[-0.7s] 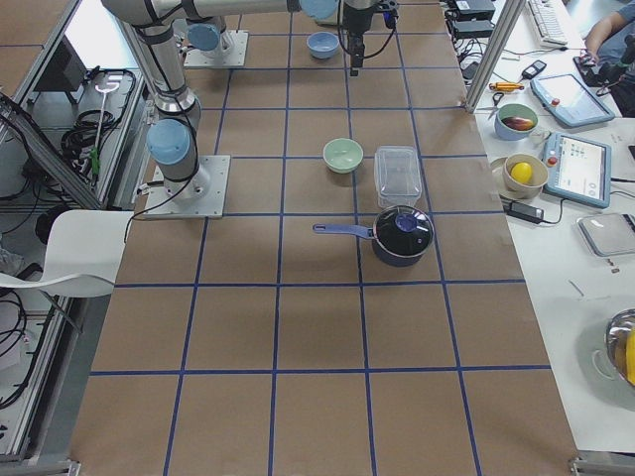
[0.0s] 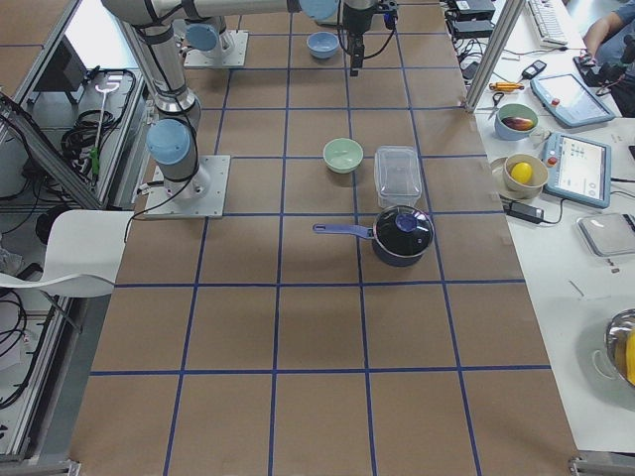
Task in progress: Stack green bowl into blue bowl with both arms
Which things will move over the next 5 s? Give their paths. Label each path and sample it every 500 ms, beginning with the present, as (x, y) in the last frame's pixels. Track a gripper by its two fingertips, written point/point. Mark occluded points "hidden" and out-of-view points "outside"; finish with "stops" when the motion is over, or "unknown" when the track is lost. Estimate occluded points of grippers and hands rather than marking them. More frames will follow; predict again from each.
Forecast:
green bowl: (342, 156) (342, 156) (342, 156) (342, 156) (342, 156) (342, 156) (342, 156) (342, 156) (343, 154) (343, 153) (356, 117)
blue bowl: (321, 45) (321, 45) (322, 44) (322, 43) (322, 42) hidden hidden hidden hidden hidden (337, 100)
left gripper: outside (315, 42)/(315, 38) (317, 45)/(317, 41) (321, 50)/(321, 46) (324, 57)/(324, 53) (326, 68)/(326, 64) (330, 80)/(330, 76) (334, 93)/(334, 88) (341, 74)/(341, 70) (350, 41)/(350, 37) outside
right gripper: (354, 76)/(354, 71) (354, 77)/(354, 72) (354, 79)/(354, 74) (355, 83)/(355, 78) (354, 95)/(355, 89) (352, 121)/(353, 115) (346, 144)/(347, 138) (339, 167)/(340, 160) (339, 170)/(340, 165) (342, 166)/(342, 162) (353, 130)/(353, 126)

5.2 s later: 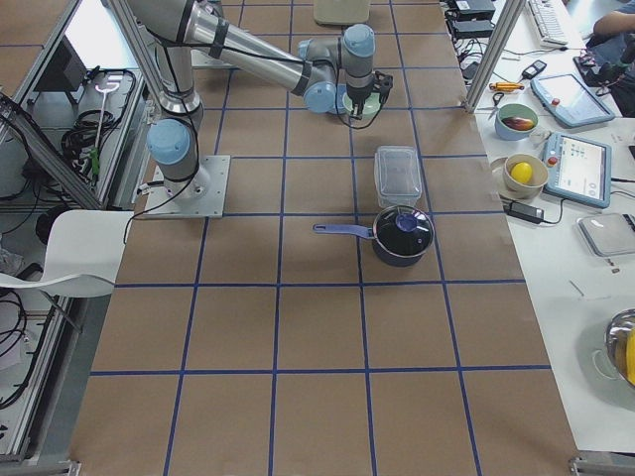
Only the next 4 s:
green bowl: (361, 102) (351, 94) (343, 89) (338, 96) stops
right gripper: (357, 116)/(357, 112) (345, 107)/(345, 103) (336, 100)/(337, 96) (337, 102)/(339, 95) (345, 86)/(346, 81) (349, 71)/(350, 66) (349, 59)/(350, 54) (344, 62)/(344, 57) (341, 64)/(341, 59)

